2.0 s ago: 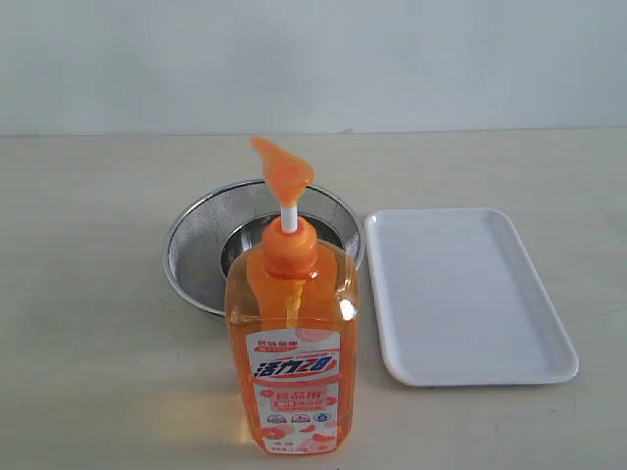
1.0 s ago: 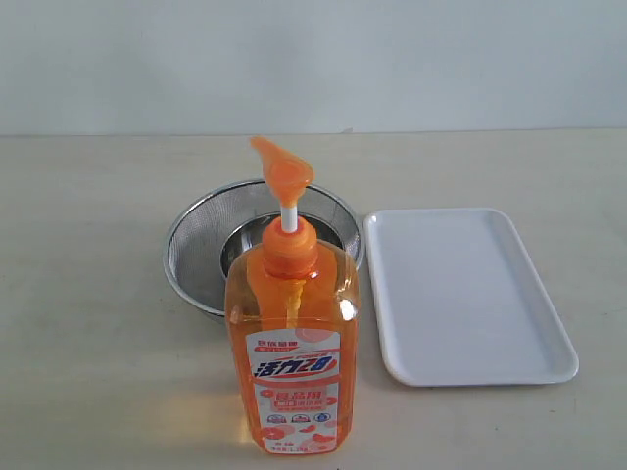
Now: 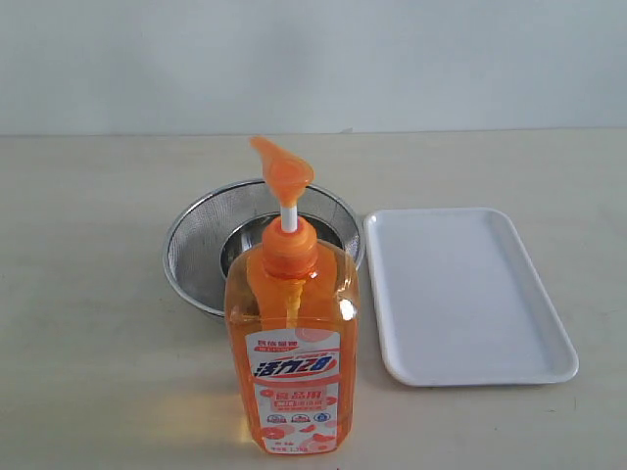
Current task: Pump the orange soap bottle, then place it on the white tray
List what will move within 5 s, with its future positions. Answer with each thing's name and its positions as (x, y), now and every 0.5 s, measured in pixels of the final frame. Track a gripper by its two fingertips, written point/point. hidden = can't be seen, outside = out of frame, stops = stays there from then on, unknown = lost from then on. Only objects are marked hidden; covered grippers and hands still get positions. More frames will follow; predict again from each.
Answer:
robot's left gripper: outside outside outside outside outside outside (1, 189)/(6, 191) (90, 299)/(93, 305) (93, 272)/(121, 337) (99, 239)/(137, 331) (185, 193)/(212, 263)

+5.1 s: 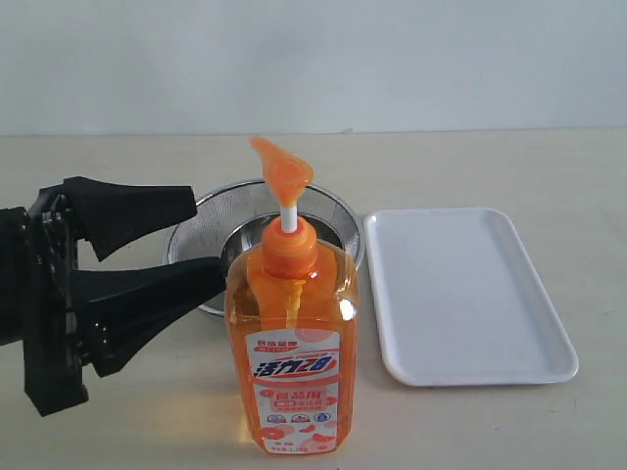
orange soap pump bottle: (292, 325) (292, 325) (292, 325) (292, 325) (292, 323) (281, 321) (217, 315) (119, 261) (76, 215) (62, 186) (74, 179)
robot's left gripper: (197, 198)/(224, 265) (255, 212)/(278, 287) (267, 191)/(291, 265) (302, 211)/(325, 279) (308, 219)/(320, 258) (303, 220)/(316, 260) (216, 206)/(239, 244) (66, 127)/(106, 156) outside outside/(39, 58) (6, 73)/(52, 72)

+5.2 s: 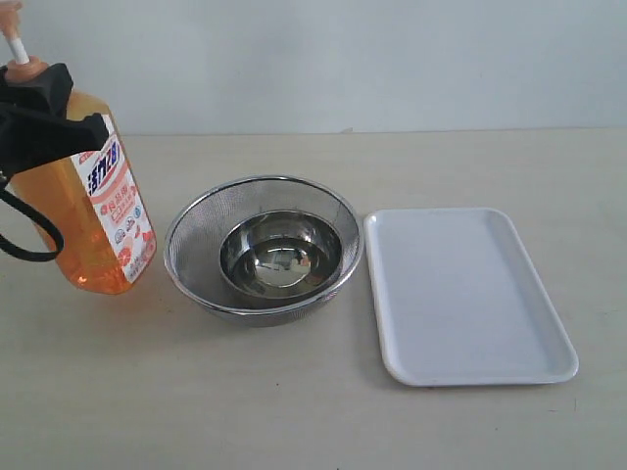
orange soap pump bottle: (78, 176) (100, 183) (107, 178) (105, 180) (113, 188) stops
robot's left gripper: (20, 69)/(64, 68) (51, 83)/(94, 84) (52, 81)/(94, 79) (51, 82)/(93, 81) (63, 94)/(105, 94) (51, 75)/(127, 73) (33, 84)/(111, 81) (20, 101)/(100, 98) outside/(72, 157) (26, 197)/(104, 223) (13, 208)/(97, 225)

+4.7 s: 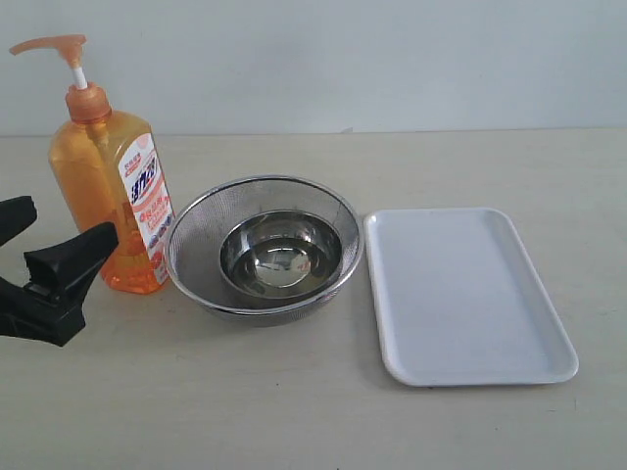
robot's left gripper: (31, 205)/(107, 229) (18, 212)/(112, 232) (36, 194)/(130, 215) (45, 203)/(137, 220) (57, 188)/(148, 199) (47, 193)/(137, 195) (63, 160)/(152, 165) (60, 149)/(150, 156) (72, 150)/(157, 155) (84, 149)/(164, 155) (95, 146)/(156, 154)

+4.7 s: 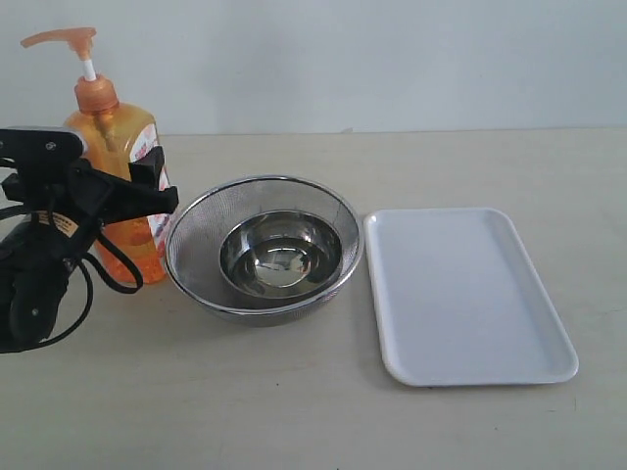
orange soap pump bottle: (118, 180) (101, 192) (90, 202) (101, 203) (101, 203) (101, 203) (102, 202) (108, 201) (118, 200) (121, 200) (125, 200)
robot's left gripper: (95, 148)/(156, 153) (86, 151)/(149, 159) (74, 163)/(140, 180) (82, 163)/(147, 181) (82, 163)/(147, 181) (82, 164)/(147, 181) (84, 163)/(148, 184) (101, 161)/(162, 189) (105, 160)/(165, 191) (110, 160)/(169, 192) (116, 160)/(173, 196)
robot's right gripper: outside outside outside outside outside outside outside outside (329, 2)/(329, 2) (177, 21)/(177, 21) (191, 16)/(191, 16)

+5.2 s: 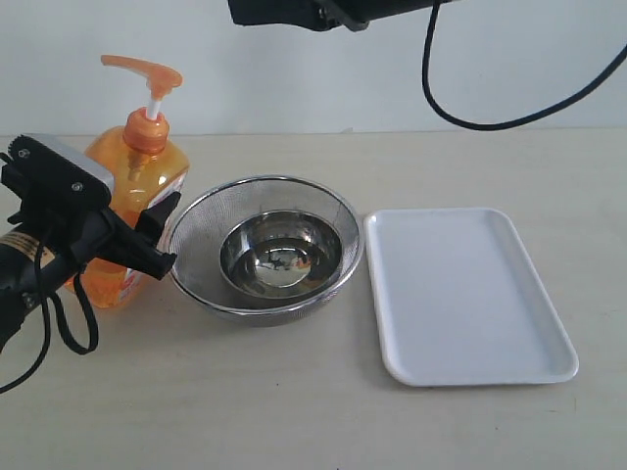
orange soap pump bottle: (125, 200) (128, 200) (132, 202) (137, 203) stops
robot's left gripper: (116, 160)/(173, 196) (118, 161)/(174, 198) (128, 163)/(181, 204) stops
robot's right gripper: (229, 3)/(229, 3) (157, 18)/(157, 18) (97, 34)/(97, 34) (118, 68)/(118, 68) (135, 54)/(135, 54) (188, 58)/(188, 58) (180, 66)/(180, 66) (217, 105)/(217, 105) (282, 76)/(282, 76) (336, 85)/(336, 85) (326, 50)/(326, 50)

